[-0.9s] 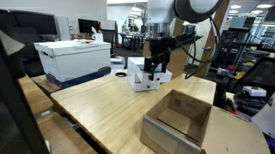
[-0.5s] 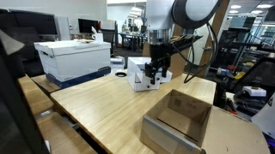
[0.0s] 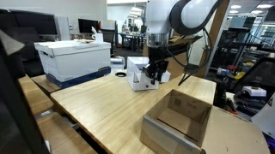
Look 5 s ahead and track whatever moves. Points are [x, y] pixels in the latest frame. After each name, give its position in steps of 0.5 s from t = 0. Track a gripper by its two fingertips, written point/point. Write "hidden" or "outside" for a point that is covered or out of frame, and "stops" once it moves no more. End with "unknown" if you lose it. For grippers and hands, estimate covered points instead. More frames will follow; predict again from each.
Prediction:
small white drawer cabinet: [142, 74] [140, 72] [140, 72] [140, 71] [140, 71] [140, 71] [140, 71] [140, 71] [140, 71] [138, 71] [137, 72]
white drawer with black knob: [152, 74] [149, 71] [149, 70] [149, 69] [148, 68] [146, 67] [144, 66] [143, 65] [141, 65] [140, 65] [137, 65]
gripper: [158, 81]/[153, 84] [154, 79]/[152, 79] [155, 76]/[150, 77] [158, 73]/[147, 76] [155, 70]/[142, 74] [153, 70]/[140, 73] [151, 68]/[139, 72] [149, 68]/[137, 72] [148, 67]/[135, 71] [145, 68]/[133, 71] [141, 70]/[130, 73]

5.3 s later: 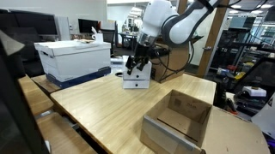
gripper: [140, 70]/[129, 74] [135, 72]/[126, 75] [138, 69]/[129, 73] [141, 63]/[132, 68] [139, 62]/[131, 67] [138, 62]/[132, 67] [143, 61]/[137, 66] [150, 57]/[141, 62] [149, 52]/[140, 56] stops

